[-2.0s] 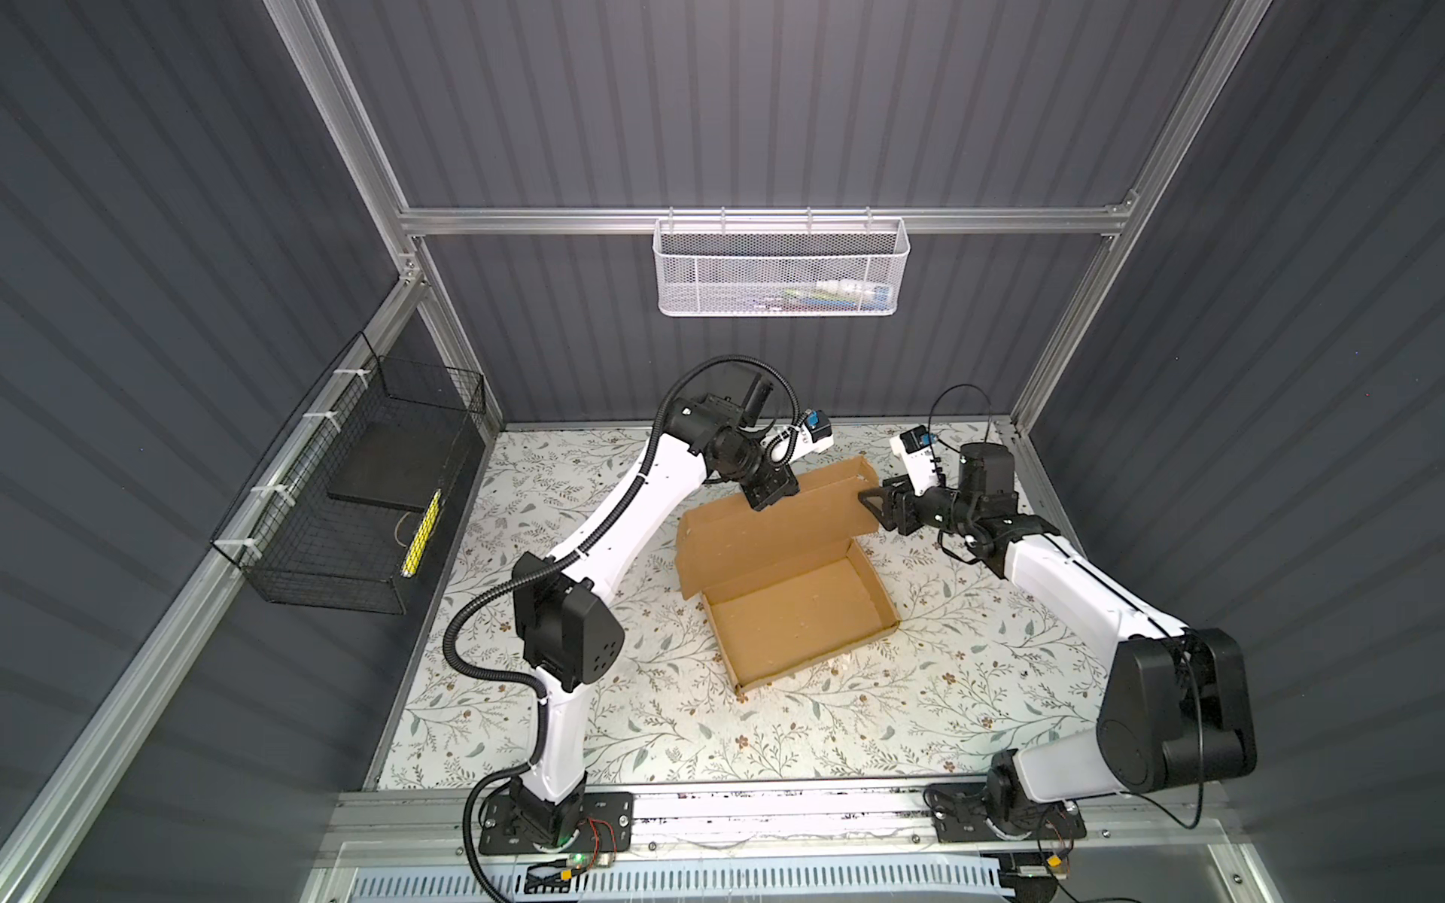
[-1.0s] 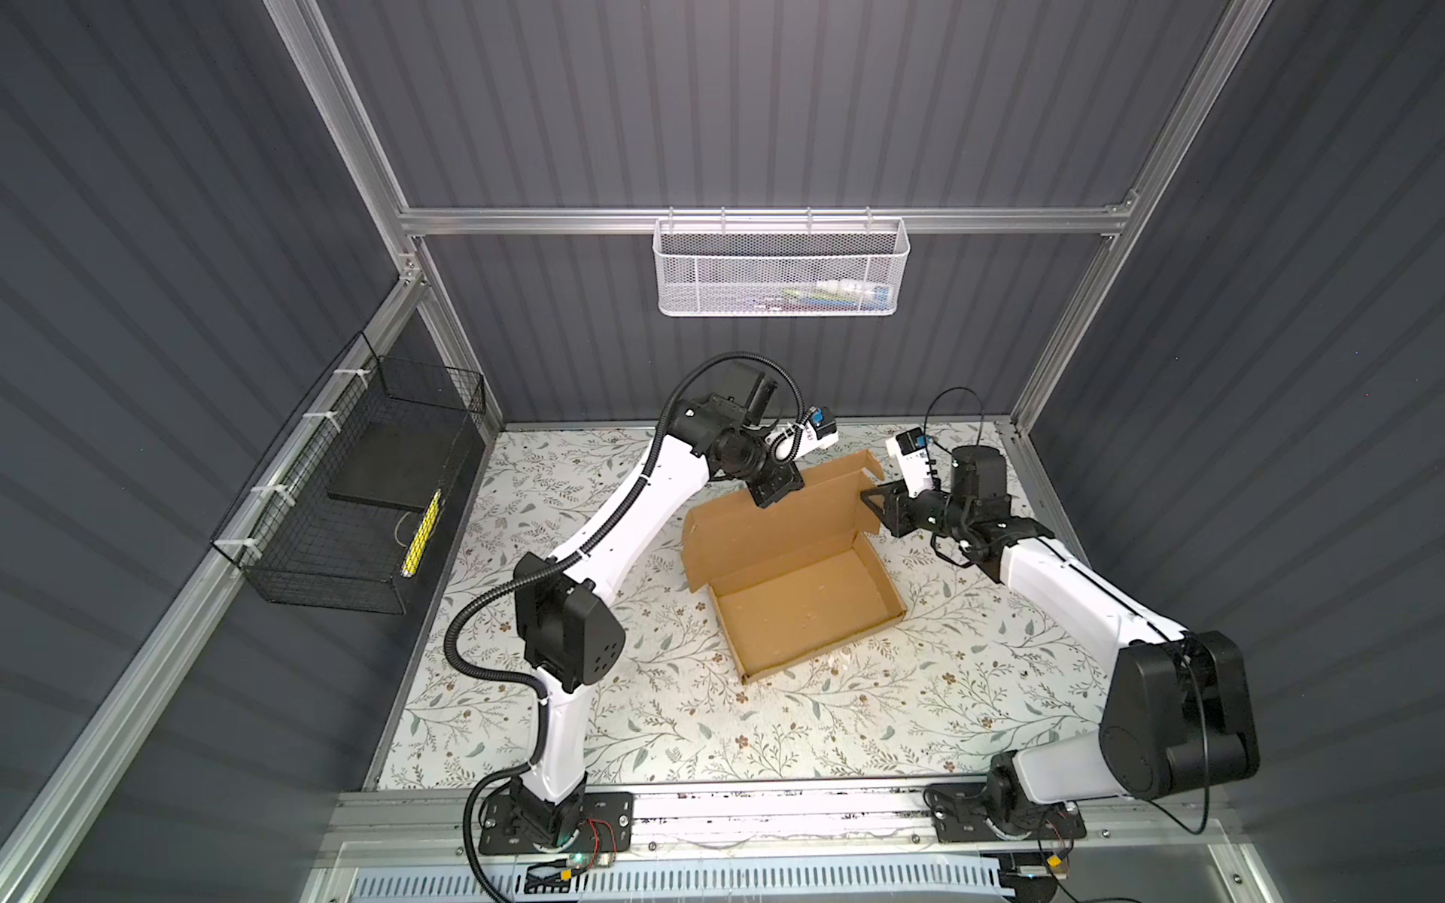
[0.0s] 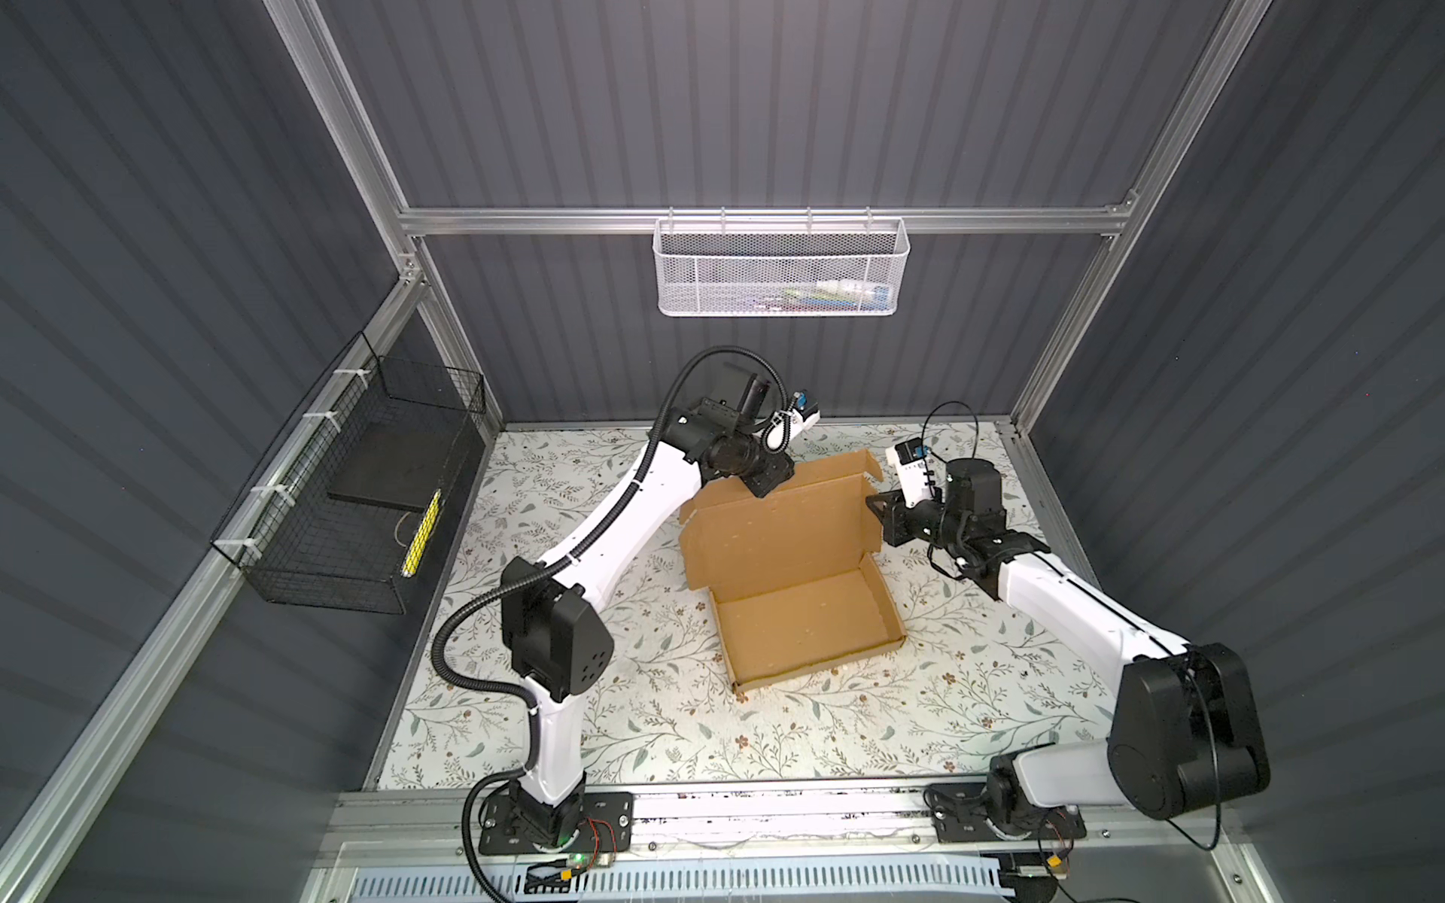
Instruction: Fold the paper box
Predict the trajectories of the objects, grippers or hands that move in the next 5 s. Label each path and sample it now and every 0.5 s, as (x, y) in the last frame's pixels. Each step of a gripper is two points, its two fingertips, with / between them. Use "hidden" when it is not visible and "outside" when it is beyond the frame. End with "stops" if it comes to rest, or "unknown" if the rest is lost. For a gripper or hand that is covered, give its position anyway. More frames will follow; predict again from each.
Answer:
robot's left gripper: (773, 456)/(788, 472) (655, 430)/(681, 436) (658, 516)/(683, 517) (680, 512)/(699, 512) (696, 511)/(698, 511) (699, 512)/(700, 512) (700, 507)/(700, 507) (709, 495)/(710, 495) (706, 502)/(706, 502) (701, 513)/(701, 513) (697, 526)/(697, 526)
robot's right gripper: (865, 501)/(869, 499) (869, 502)/(873, 501) (873, 503)/(876, 502) (874, 504)/(878, 503) (872, 502)/(877, 501) (867, 504)/(878, 501) (871, 494)/(875, 492) (874, 509)/(877, 508) (869, 521)/(872, 520) (864, 537)/(868, 536) (859, 554)/(864, 553)

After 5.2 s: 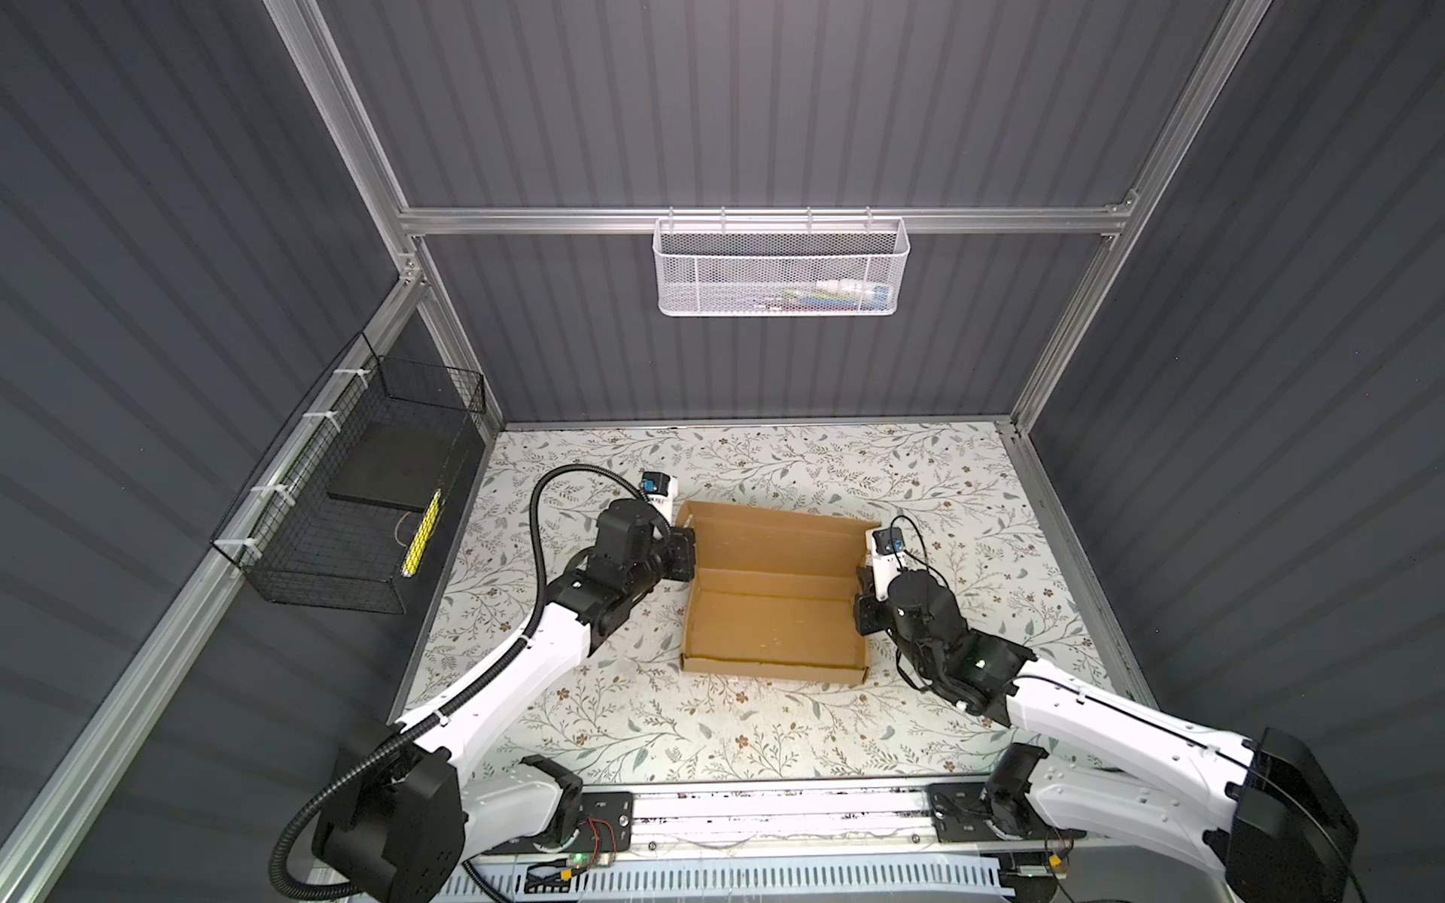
brown cardboard box: (777, 591) (774, 603) (769, 613) (763, 616) (753, 621) (747, 625) (747, 626) (746, 629) stops
robot's left gripper: (694, 534)/(694, 534) (689, 544)/(690, 544) (685, 553)/(685, 553) (680, 562)/(680, 562) (670, 578)/(671, 578) (665, 581)/(666, 581) stops
robot's right gripper: (856, 570)/(861, 569) (856, 584)/(861, 582) (852, 600)/(857, 598) (852, 608)/(857, 606) (846, 620)/(857, 616) (840, 630)/(875, 615) (840, 624)/(881, 599) (838, 597)/(888, 558) (776, 587)/(810, 533) (739, 608)/(760, 552) (731, 618)/(747, 565)

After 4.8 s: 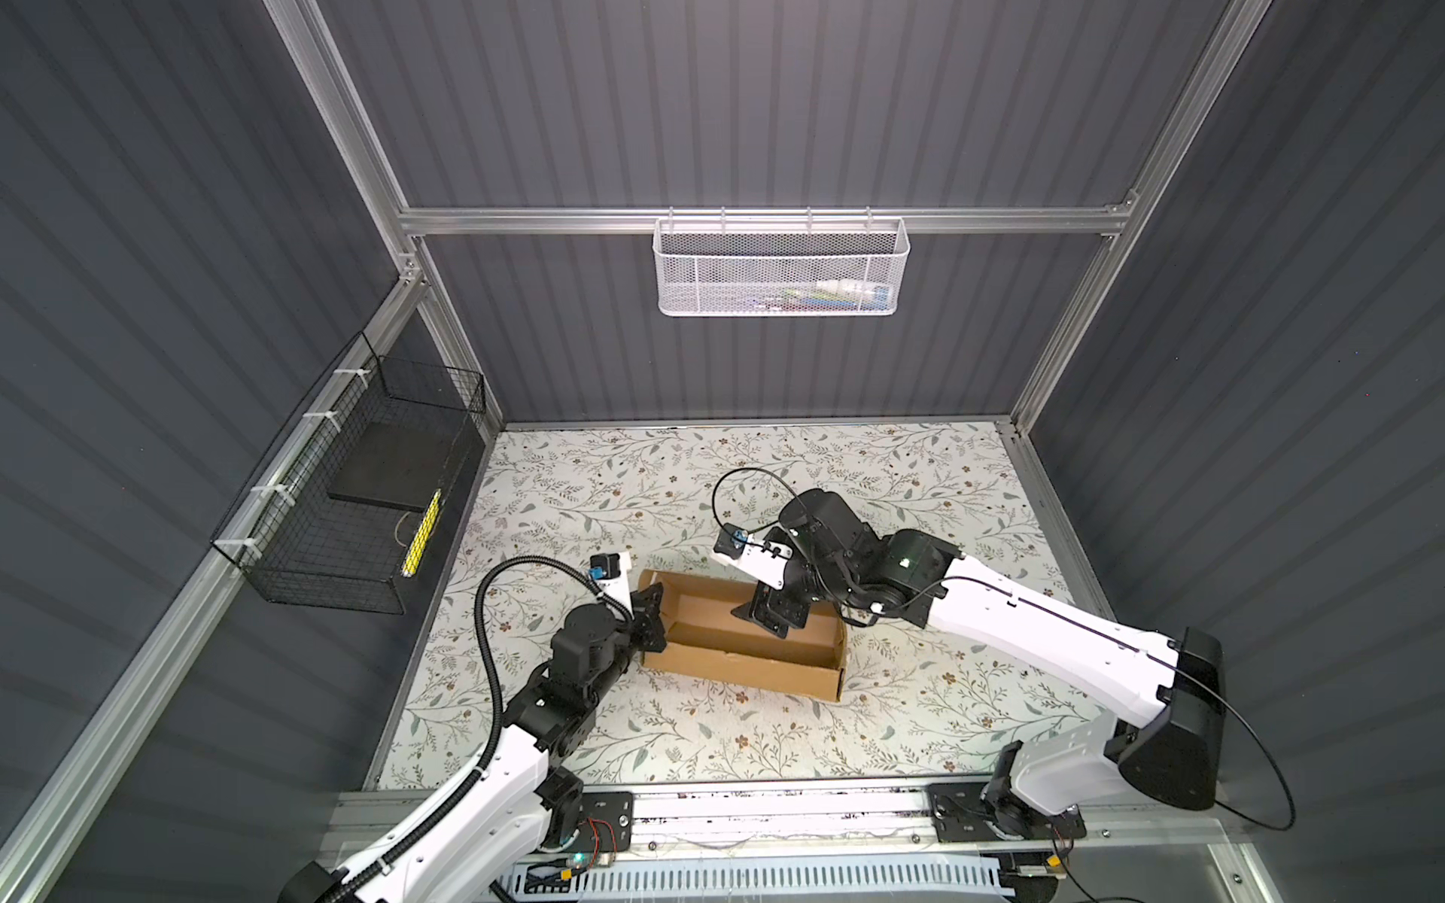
brown cardboard box: (743, 634) (738, 639) (738, 643) (737, 648) (736, 652) (739, 646) (743, 637) (754, 616) (765, 603) stops
robot's left gripper: (661, 588)/(661, 588) (656, 592)/(657, 592) (654, 595)/(654, 595) (652, 598)/(655, 598) (645, 609)/(655, 610) (635, 616)/(654, 616) (629, 626)/(652, 625) (632, 632)/(655, 630) (635, 626)/(659, 623) (637, 621)/(662, 617) (647, 596)/(674, 593)
robot's right gripper: (734, 614)/(751, 560) (726, 627)/(740, 575) (722, 633)/(734, 590) (722, 634)/(732, 599) (721, 639)/(730, 607) (721, 648)/(731, 619) (721, 652)/(730, 624) (732, 633)/(742, 608) (747, 631)/(758, 608) (753, 645)/(767, 617) (756, 655)/(772, 624)

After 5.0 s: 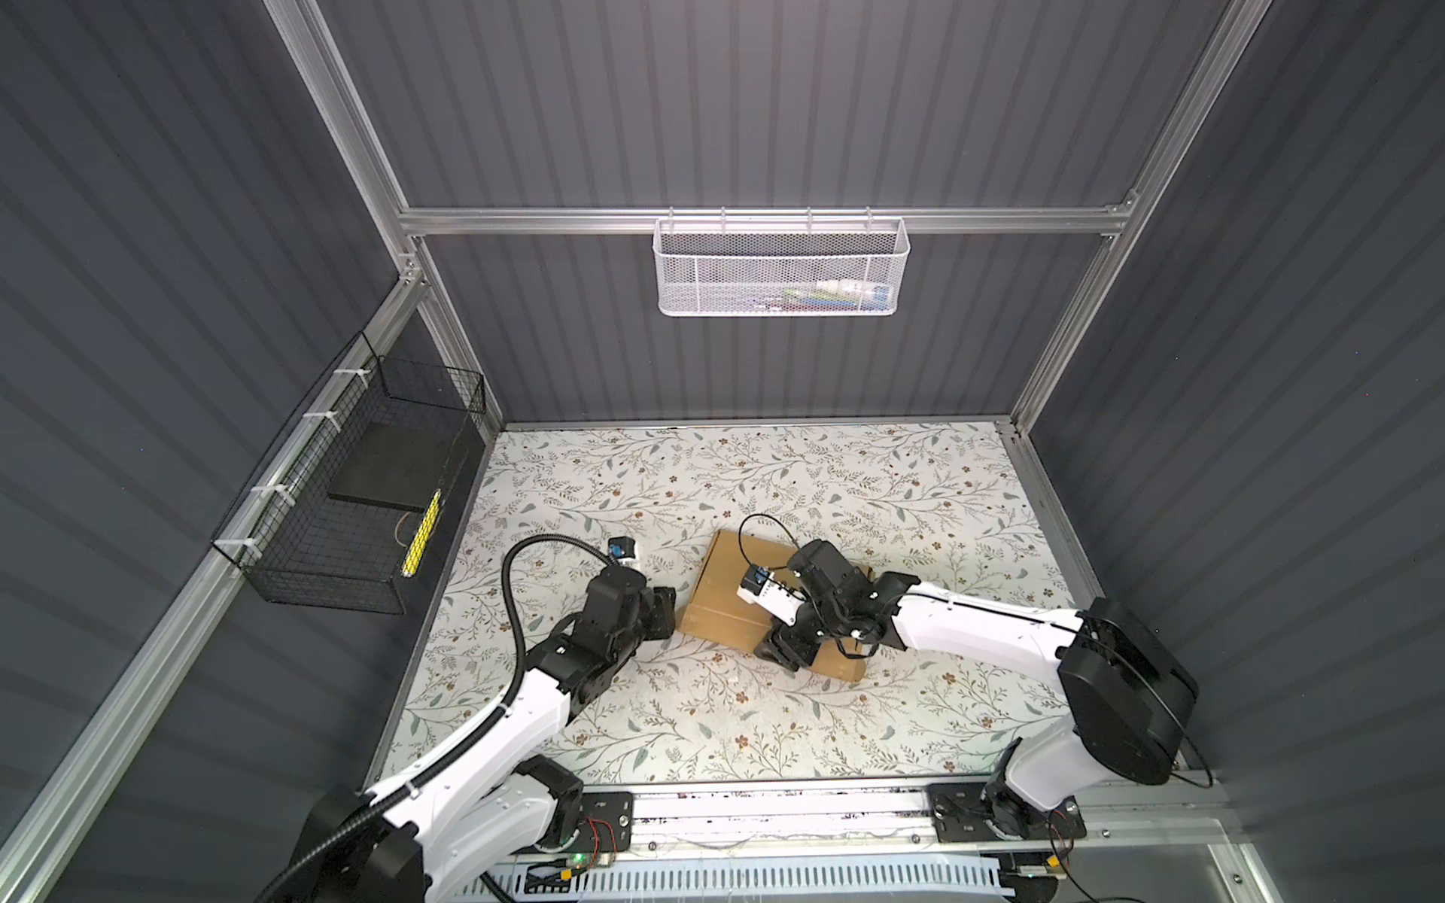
robot's left gripper: (647, 596)/(674, 593) (667, 590)/(691, 589) (672, 589)/(694, 589) (672, 589)/(693, 588) (670, 596)/(690, 595) (669, 597)/(689, 595) (672, 583)/(693, 582) (677, 571)/(698, 571) (694, 569)/(712, 569) (687, 571)/(701, 572) (689, 571)/(700, 572)
robot's right gripper: (756, 655)/(772, 624) (759, 659)/(775, 629) (760, 657)/(778, 629) (766, 641)/(786, 615) (801, 606)/(831, 591) (847, 628)/(881, 630) (847, 620)/(875, 627) (846, 620)/(868, 627) stops

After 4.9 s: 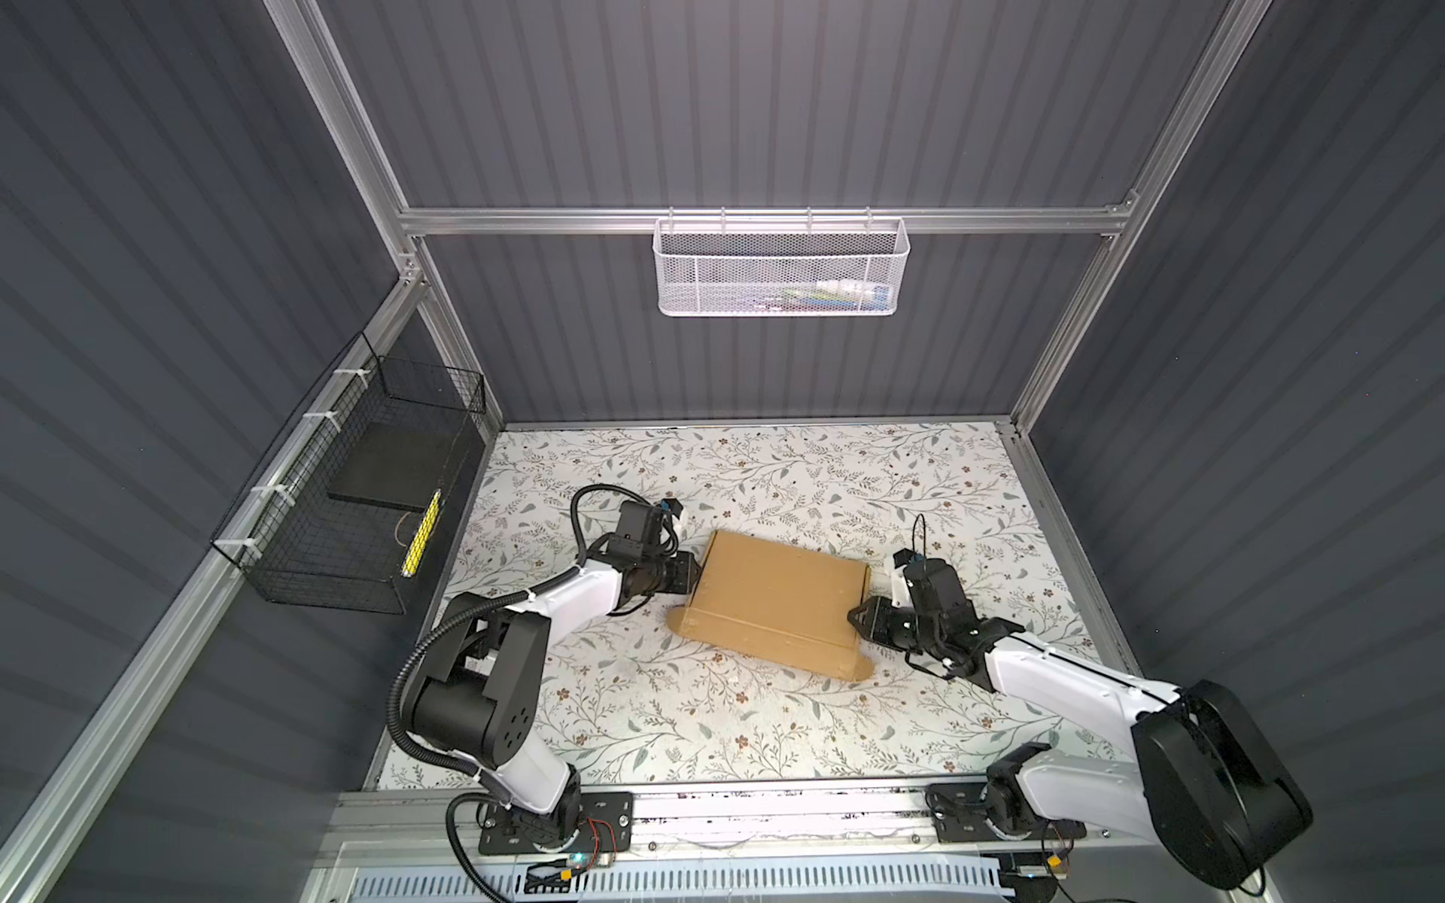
robot's right gripper: (850, 616)/(861, 620) (849, 616)/(862, 620) (849, 608)/(868, 615) (848, 606)/(873, 620) (846, 605)/(872, 623) (847, 608)/(874, 629) (842, 603)/(868, 627) (830, 597)/(850, 621) (825, 586)/(840, 608) (821, 577)/(834, 596) (811, 575)/(824, 593)

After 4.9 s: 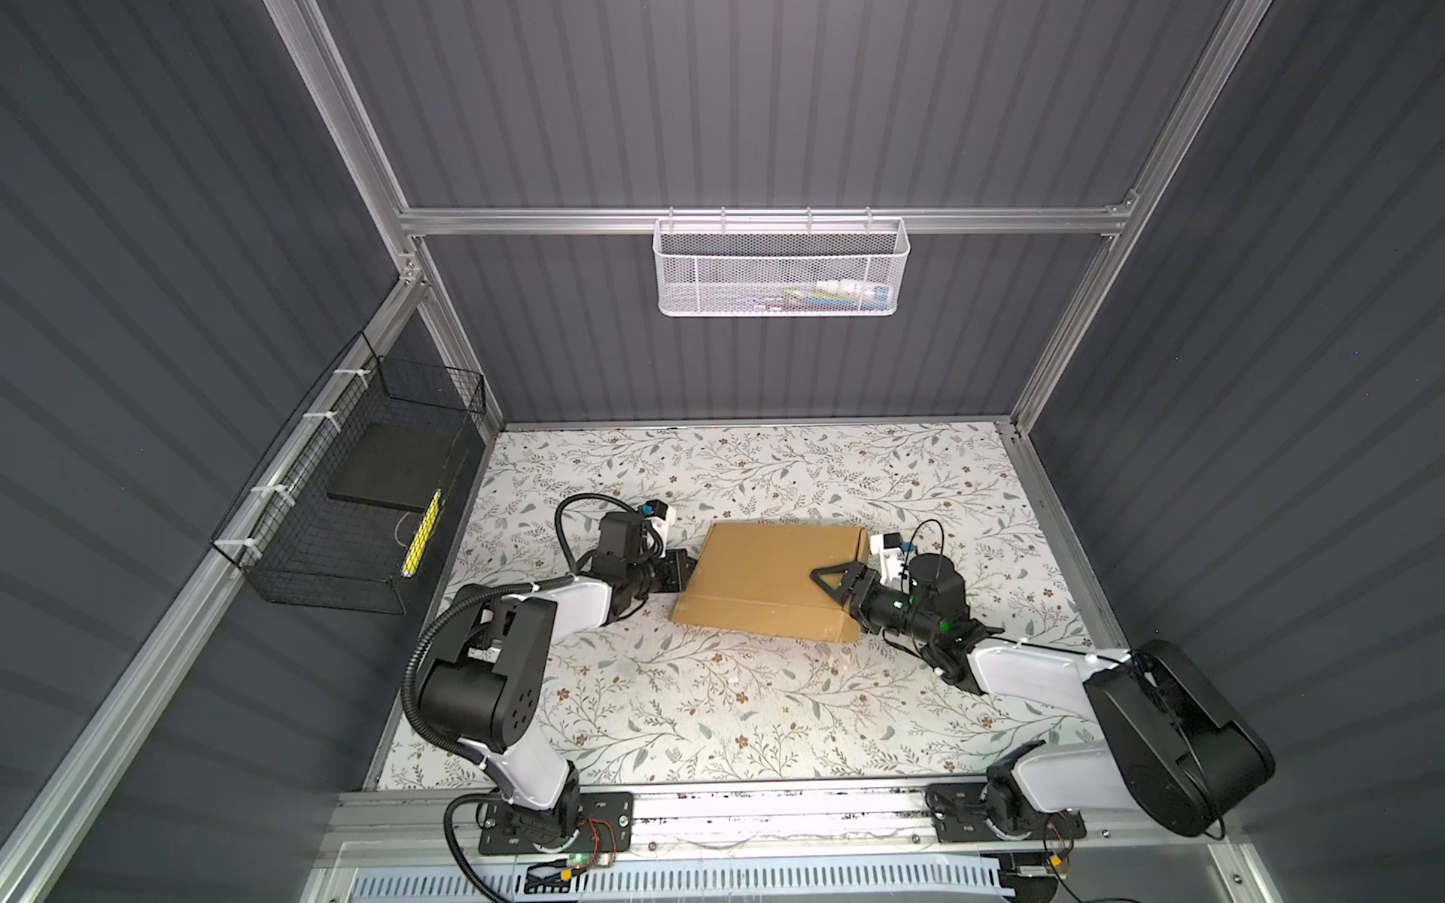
brown cardboard box: (772, 580) (772, 580) (772, 578) (784, 576) (795, 574) (797, 576) (799, 564) (801, 546) (806, 533) stops
robot's left gripper: (698, 565)/(698, 565) (696, 565)/(698, 564) (683, 557)/(698, 555) (670, 530)/(691, 527) (683, 532)/(703, 528) (683, 533)/(708, 528) (683, 531)/(714, 525) (693, 527)/(719, 521) (700, 521)/(722, 517) (711, 515)/(724, 510) (728, 516)/(736, 512)
robot's right gripper: (811, 575)/(825, 594) (811, 575)/(822, 591) (812, 573)/(823, 588) (822, 567)/(833, 580) (835, 566)/(846, 577) (837, 570)/(848, 580) (840, 557)/(851, 567) (847, 542)/(855, 551) (859, 527)/(864, 536) (861, 518)/(864, 526) (859, 519)/(861, 525)

